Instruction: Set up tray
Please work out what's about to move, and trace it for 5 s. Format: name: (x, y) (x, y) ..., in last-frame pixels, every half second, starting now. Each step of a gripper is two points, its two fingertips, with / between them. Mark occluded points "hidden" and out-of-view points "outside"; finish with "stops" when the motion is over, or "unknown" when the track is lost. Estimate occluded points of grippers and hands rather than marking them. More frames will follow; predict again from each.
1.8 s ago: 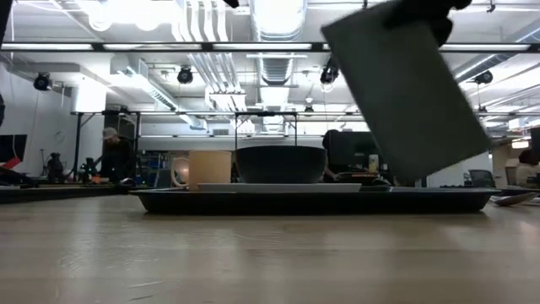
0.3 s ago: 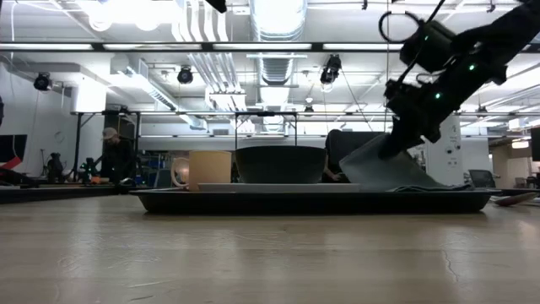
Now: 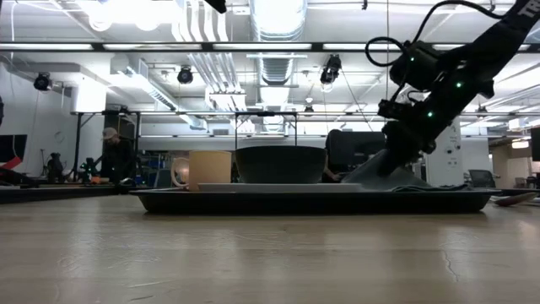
grey cloth napkin: (400, 176) (407, 188) stops
robot's left gripper: (221, 10)/(221, 7) (220, 5)/(219, 1) (220, 5)/(220, 1) (220, 5)/(220, 1) (221, 4)/(220, 0) (218, 3)/outside (218, 2)/outside stops
robot's right gripper: (380, 175)/(381, 175) (374, 138)/(380, 136) (397, 161)/(398, 165) (405, 183)/(405, 186) (390, 202)/(390, 204) (389, 168)/(389, 171) (424, 140)/(431, 140) (454, 167)/(464, 165) (470, 188)/(482, 185) (466, 197)/(479, 195) (470, 203)/(474, 202)

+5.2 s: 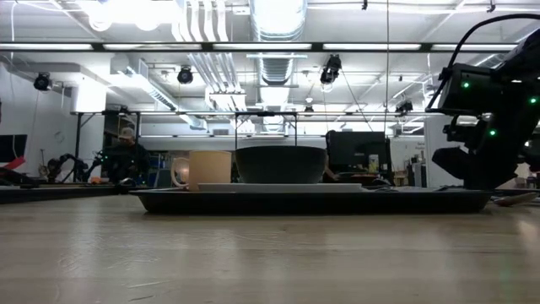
dark bowl: (280, 165) (280, 165) (280, 165) (280, 165) (280, 165) (282, 162) (284, 157) (279, 156) (276, 155) (268, 154) (251, 153)
metal fork: hidden hidden (381, 140) (377, 151) (369, 165) (364, 177) (362, 187) (361, 182) (361, 185) (361, 187) hidden
robot's left gripper: outside outside outside outside (140, 15)/(132, 9) (111, 60)/(101, 55) (109, 51)/(99, 45) (105, 51)/(95, 44) stops
robot's right gripper: (472, 202)/(473, 202) (447, 146)/(447, 146) (394, 131)/(395, 131) (363, 157)/(363, 157) (358, 167)/(358, 167) (358, 189)/(358, 189) (351, 188)/(351, 188) (351, 181)/(351, 181) (350, 183)/(355, 183) (343, 178)/(349, 177) (309, 128)/(318, 129)

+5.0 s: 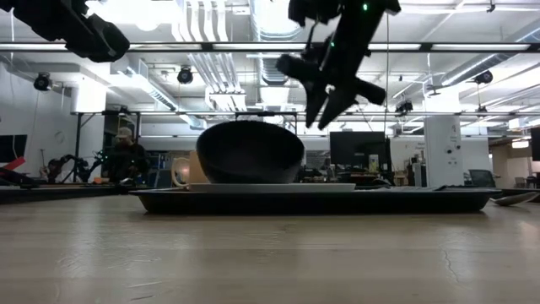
dark bowl: (251, 153) (251, 160) (242, 165) (242, 164) (241, 165) (240, 164) (243, 164) (254, 165) (264, 166) (271, 166) (271, 165)
robot's left gripper: (104, 51)/(94, 45) (104, 51)/(94, 45) (103, 53)/(93, 46) (99, 55)/(88, 48) (99, 55)/(88, 48) (99, 53)/(88, 45) (93, 55)/(82, 48) (93, 55)/(82, 48) (89, 54)/(78, 46) stops
robot's right gripper: (309, 128)/(318, 129) (267, 103)/(277, 108) (260, 123)/(274, 128) (276, 139)/(289, 141) (275, 145)/(287, 148) (275, 158)/(286, 160) (271, 158)/(278, 160) (284, 159)/(285, 159) (298, 154)/(299, 154) (305, 161)/(307, 161) (297, 139)/(304, 139)

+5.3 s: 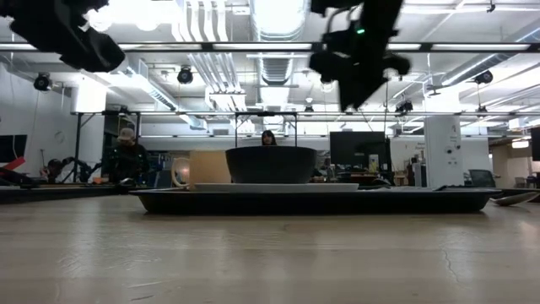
grey cloth napkin: (410, 189) (410, 189) (410, 189) (410, 189) (406, 189) (397, 189) (393, 189) (387, 189) stops
dark bowl: (271, 165) (271, 165) (271, 165) (271, 165) (268, 165) (262, 165) (259, 165) (255, 165) stops
white plate: (277, 187) (277, 187) (277, 187) (277, 187) (273, 187) (266, 187) (263, 187) (258, 187) stops
tan mug: (203, 171) (203, 171) (203, 171) (203, 171) (201, 171) (197, 171) stops
black tray: (315, 201) (315, 201) (315, 201) (315, 201) (310, 201) (301, 201) (298, 201) (292, 201) stops
table knife: hidden hidden hidden hidden hidden hidden hidden hidden (440, 188) (391, 166) (364, 187)
robot's left gripper: (101, 66)/(91, 60) (87, 38)/(75, 30) (95, 57)/(84, 50) (97, 63)/(87, 56) (100, 56)/(89, 48) (100, 55)/(89, 47) (100, 55)/(89, 48) (99, 55)/(88, 47) (93, 53)/(82, 44) (92, 53)/(81, 43) (90, 58)/(79, 48)
robot's right gripper: (342, 112)/(351, 110) (409, 129)/(423, 126) (435, 171)/(453, 168) (442, 186)/(460, 183) (432, 187)/(449, 184) (428, 187)/(444, 184) (421, 192)/(437, 190) (424, 203)/(433, 201) (431, 188)/(432, 188) (375, 165)/(376, 165) (358, 189)/(358, 189)

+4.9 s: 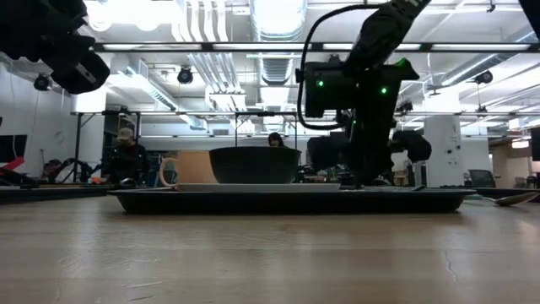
spoon with teal handle: (501, 199) (501, 199) (501, 199) (501, 199) (501, 199) (501, 199) (501, 199) (501, 199) (501, 199) (498, 199) (477, 186)
robot's left gripper: (91, 55)/(80, 45) (82, 71)/(71, 60) (76, 68)/(65, 58) (76, 69)/(65, 58) (75, 76)/(64, 66) (76, 77)/(65, 67) (76, 82)/(65, 72) (75, 108)/(64, 99) (83, 101)/(72, 92) stops
robot's right gripper: (360, 187)/(360, 187) (355, 192)/(361, 192) (375, 153)/(387, 150) (444, 147)/(449, 143) (459, 134)/(450, 134) (417, 74)/(399, 71) (452, 101)/(431, 100) (479, 159)/(457, 159) (487, 183)/(469, 183) (490, 203)/(472, 203) (471, 200)/(469, 199)

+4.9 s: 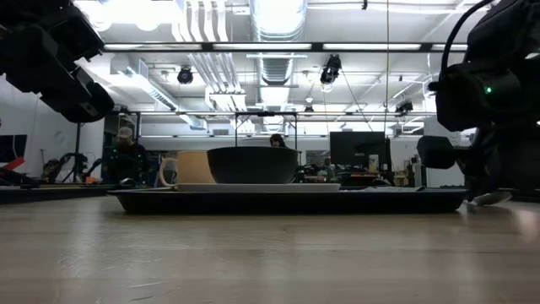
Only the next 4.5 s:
spoon with teal handle: (488, 198) (435, 136) (383, 79) (381, 113) (378, 146) (379, 161) (377, 173) (375, 184) (376, 189) (376, 190)
robot's left gripper: (83, 100)/(72, 92) (83, 100)/(72, 91) (85, 97)/(74, 88) (89, 88)/(78, 79) (89, 88)/(79, 78) (84, 86)/(73, 76) (81, 85)/(69, 75) (80, 85)/(69, 75) (73, 83)/(61, 72) (65, 80)/(52, 68)
robot's right gripper: (474, 201)/(472, 201) (447, 157)/(447, 157) (377, 76)/(377, 76) (368, 83)/(368, 83) (365, 133)/(366, 133) (368, 162)/(369, 162) (365, 169)/(365, 169) (362, 188)/(363, 188) (366, 193)/(370, 193) (358, 160)/(364, 162)

